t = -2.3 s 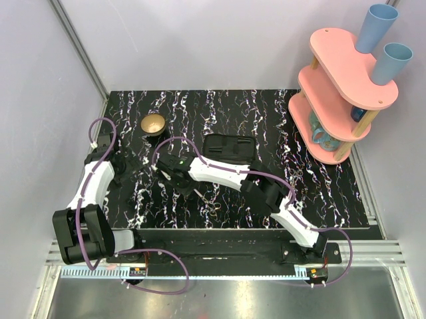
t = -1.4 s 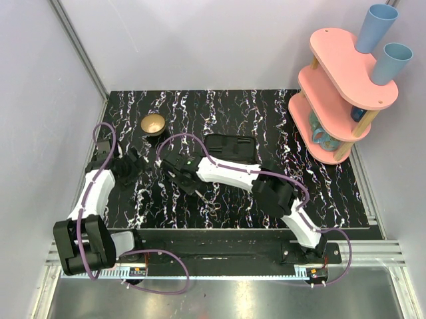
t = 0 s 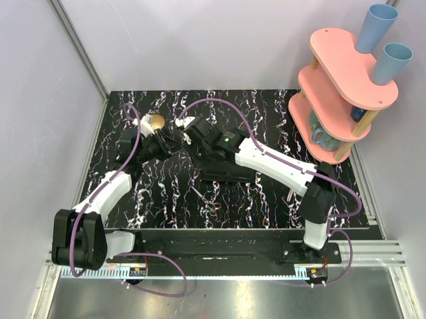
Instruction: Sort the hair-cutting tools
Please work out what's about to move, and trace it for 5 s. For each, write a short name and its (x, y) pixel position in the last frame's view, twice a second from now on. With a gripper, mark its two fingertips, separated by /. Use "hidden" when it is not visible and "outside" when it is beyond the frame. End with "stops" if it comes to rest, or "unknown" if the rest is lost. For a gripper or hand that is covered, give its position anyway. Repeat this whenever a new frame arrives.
black comb: (188, 150) (196, 151) (205, 157) (207, 165) (208, 165) (205, 160) (199, 151) (198, 155) (196, 160) (194, 165) (199, 166)
left gripper: (178, 148)/(181, 144) (186, 145)/(187, 143) (196, 152)/(196, 149) (200, 160)/(200, 158) (201, 161)/(201, 158) (201, 158)/(199, 152) (200, 154)/(195, 141) (198, 161)/(195, 152) (197, 169)/(195, 163) (196, 178)/(196, 175) (198, 184)/(198, 180)
right gripper: (196, 164)/(200, 164) (200, 156)/(206, 156) (200, 138)/(211, 138) (190, 131)/(205, 133) (187, 133)/(198, 132) (186, 125)/(193, 125) (186, 109)/(191, 112) (196, 117)/(200, 119) (205, 126)/(210, 127) (215, 135)/(220, 135) (212, 142)/(215, 143)

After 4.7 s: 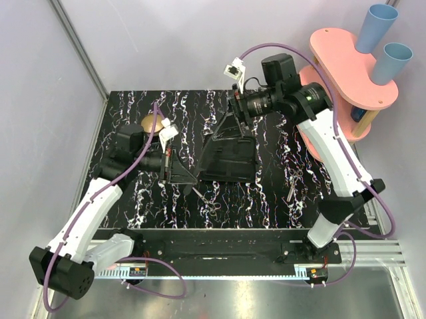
black comb: (198, 165) (200, 166) (202, 167) (227, 162) (243, 160) (241, 162) (239, 164) (236, 165) (233, 165) (230, 165) (229, 165)
left gripper: (197, 183)/(197, 180) (199, 184)/(199, 181) (201, 185)/(201, 181) (200, 169)/(192, 155) (201, 159)/(189, 137) (203, 164)/(193, 140) (206, 165)/(196, 142) (210, 164)/(200, 140) (214, 163)/(201, 138) stops
right gripper: (212, 138)/(216, 140) (212, 145)/(215, 146) (211, 151)/(213, 153) (238, 151)/(240, 154) (258, 152)/(260, 155) (258, 157)/(260, 160) (256, 161)/(258, 164) (252, 163)/(254, 166) (246, 163)/(248, 165) (239, 163)/(242, 165) (238, 163)/(240, 165)

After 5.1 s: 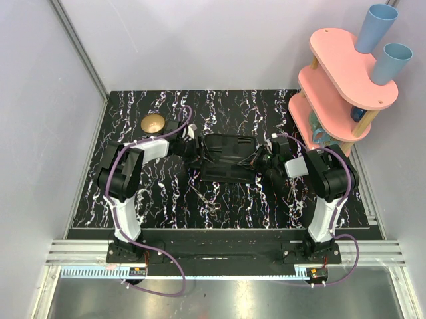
open black tool case: (228, 158) (228, 158) (228, 158) (228, 158) (228, 158) (228, 158) (232, 158) (237, 160) stops
right gripper: (238, 163)/(240, 165) (234, 156)/(244, 162) (238, 159)/(245, 163) (242, 161)/(246, 164) (244, 163)/(247, 165) (244, 163)/(247, 166) (243, 157)/(252, 169) (250, 164)/(259, 175) (262, 169)/(268, 176) (262, 164)/(268, 170) (259, 163)/(266, 169)

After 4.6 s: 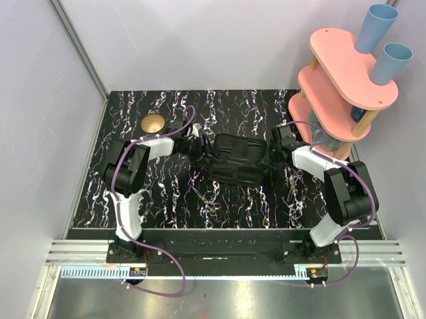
left gripper: (218, 159)/(205, 134) (218, 159)/(205, 134) (218, 160)/(205, 135) (218, 160)/(206, 136) (218, 161)/(206, 136) (218, 161)/(206, 136) (218, 161)/(206, 136) (217, 161)/(207, 137) (206, 159)/(197, 136) (189, 155)/(181, 136) (171, 160)/(162, 137)
right gripper: (262, 163)/(268, 169) (259, 163)/(265, 169) (259, 164)/(265, 169) (260, 165)/(265, 169) (260, 165)/(266, 169) (260, 165)/(266, 169) (258, 165)/(264, 169) (257, 159)/(265, 164) (251, 160)/(260, 164) (242, 167)/(251, 169) (225, 180)/(234, 181)

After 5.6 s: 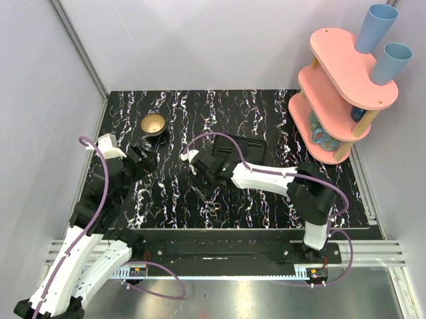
silver scissors: (206, 201) (207, 200) (208, 199) (209, 181) (221, 105) (225, 86) (224, 86) (222, 99) (220, 114) (218, 117) (219, 112)
left gripper: (153, 169)/(136, 146) (156, 169)/(139, 146) (158, 166)/(142, 146) (159, 167)/(146, 145) (175, 155)/(185, 136) (213, 120)/(204, 109) (226, 109)/(214, 103) (225, 111)/(222, 108) (224, 125)/(223, 122) (223, 132)/(217, 121) (218, 125)/(214, 119)
right gripper: (199, 195)/(208, 195) (202, 199)/(208, 197) (204, 200)/(208, 197) (205, 181)/(209, 180) (219, 106)/(223, 108) (223, 84)/(226, 88) (220, 84)/(224, 88) (219, 84)/(226, 95) (219, 101)/(225, 108) (218, 108)/(220, 112) (222, 101)/(225, 104)

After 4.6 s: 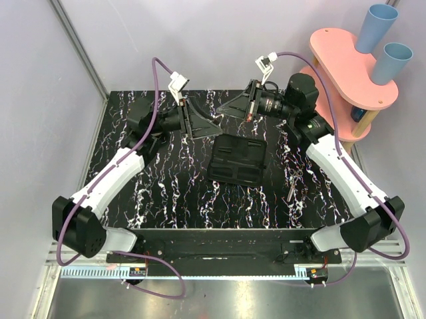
silver scissors: (218, 117) (219, 110) (218, 102) (218, 102) (218, 102) (218, 104) (217, 109) (217, 121) (213, 131) (211, 136) (214, 138)
left gripper: (223, 133)/(216, 120) (217, 122)/(214, 118) (215, 109)/(213, 105) (217, 107)/(215, 104) (220, 106)/(218, 102) (220, 106)/(219, 103) (218, 110)/(217, 107) (212, 121)/(211, 118) (207, 131)/(207, 128) (206, 135)/(205, 132) (207, 137)/(207, 134)
right gripper: (217, 108)/(219, 112) (224, 98)/(226, 101) (225, 91)/(227, 94) (224, 92)/(226, 96) (223, 93)/(226, 97) (224, 97)/(229, 102) (227, 103)/(237, 113) (242, 118)/(253, 128) (255, 138)/(264, 147) (259, 149)/(266, 157) (259, 147)/(266, 153)

